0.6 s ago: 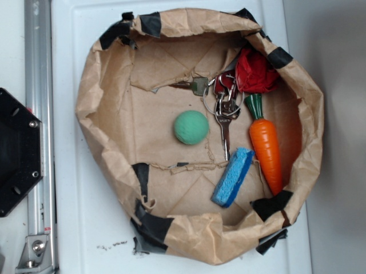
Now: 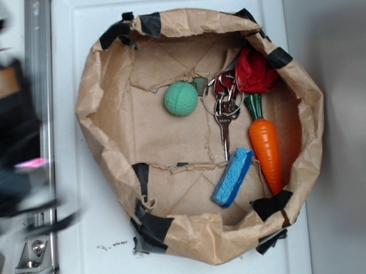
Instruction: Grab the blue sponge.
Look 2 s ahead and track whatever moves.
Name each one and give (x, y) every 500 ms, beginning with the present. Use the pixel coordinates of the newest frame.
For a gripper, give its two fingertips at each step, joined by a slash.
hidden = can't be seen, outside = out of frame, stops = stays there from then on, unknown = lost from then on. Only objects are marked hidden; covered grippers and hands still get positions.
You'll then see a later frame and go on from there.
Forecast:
black robot gripper: (79, 215)/(62, 201) (240, 179)/(227, 161) (239, 188)/(224, 158) (239, 197)/(221, 155) (228, 194)/(214, 153)

